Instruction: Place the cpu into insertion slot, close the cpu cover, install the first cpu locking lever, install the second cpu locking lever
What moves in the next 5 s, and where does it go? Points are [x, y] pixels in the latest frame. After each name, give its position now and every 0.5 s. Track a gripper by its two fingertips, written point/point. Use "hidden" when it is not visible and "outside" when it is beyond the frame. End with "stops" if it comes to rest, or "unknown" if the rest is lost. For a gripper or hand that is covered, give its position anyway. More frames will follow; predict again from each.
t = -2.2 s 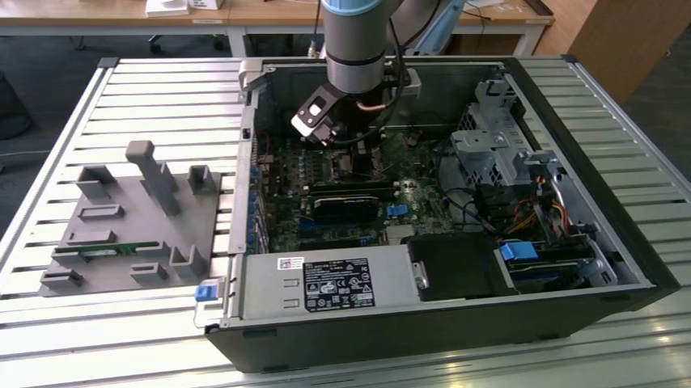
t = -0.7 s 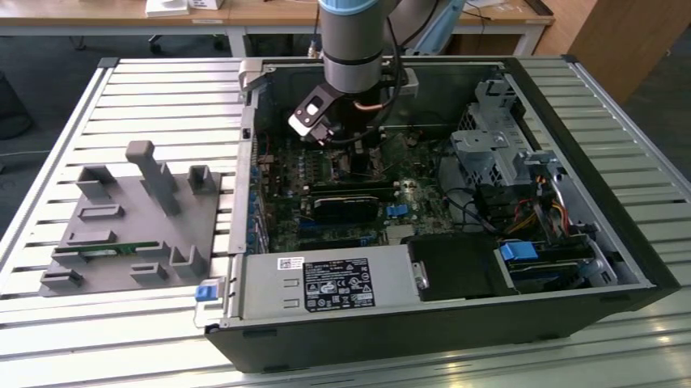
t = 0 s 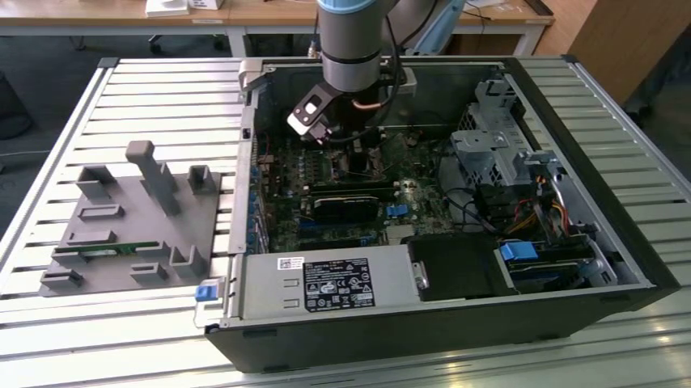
gripper: [355, 185]/[351, 162] [355, 184]/[351, 162] [355, 185]/[351, 163] [355, 185]/[351, 163] [355, 184]/[351, 161] [355, 181]/[351, 158] [355, 178]/[351, 158] [354, 174]/[352, 163] [354, 170]/[354, 167] stops

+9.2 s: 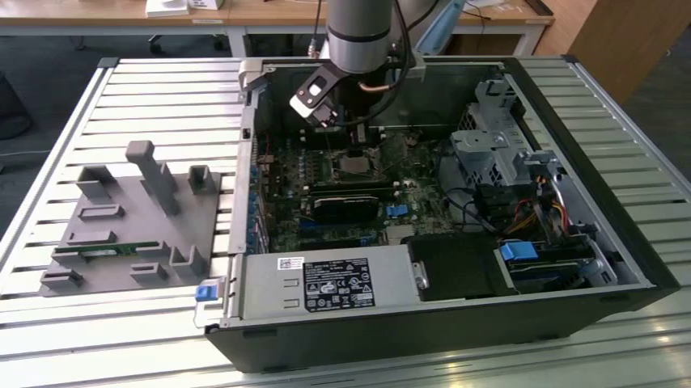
gripper: [355, 164]/[355, 164] [355, 164]/[355, 164] [355, 163]/[355, 162] [355, 161]/[355, 160] [356, 157]/[356, 157] [356, 155]/[356, 154] [358, 154]/[357, 154] [359, 154]/[359, 153] [359, 152]/[359, 151] [361, 152]/[361, 151] [366, 151]/[366, 151]

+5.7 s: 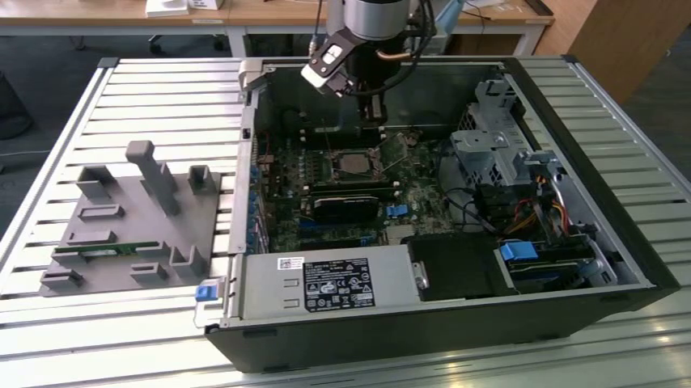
gripper: [366, 145]/[366, 145] [368, 145]/[368, 145] [368, 145]/[368, 145] [371, 145]/[371, 144] [378, 144]/[378, 144] [382, 144]/[382, 144] [384, 144]/[384, 144] [387, 144]/[387, 144] [390, 144]/[390, 143] [394, 143]/[394, 143] [399, 143]/[399, 143]

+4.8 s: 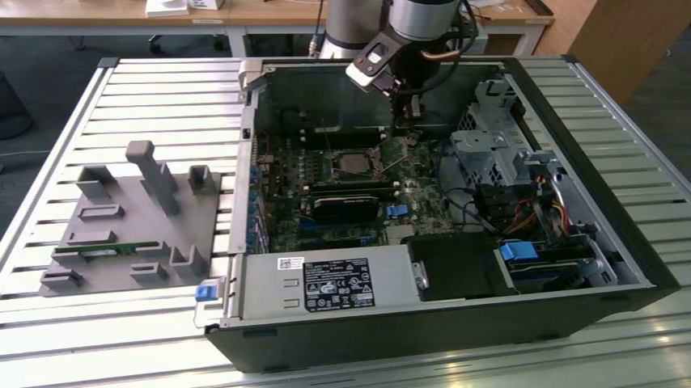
gripper: [397, 143]/[397, 143] [400, 144]/[400, 144] [402, 145]/[402, 144] [406, 144]/[406, 144] [408, 144]/[408, 144] [411, 145]/[411, 145] [413, 145]/[413, 145] stops

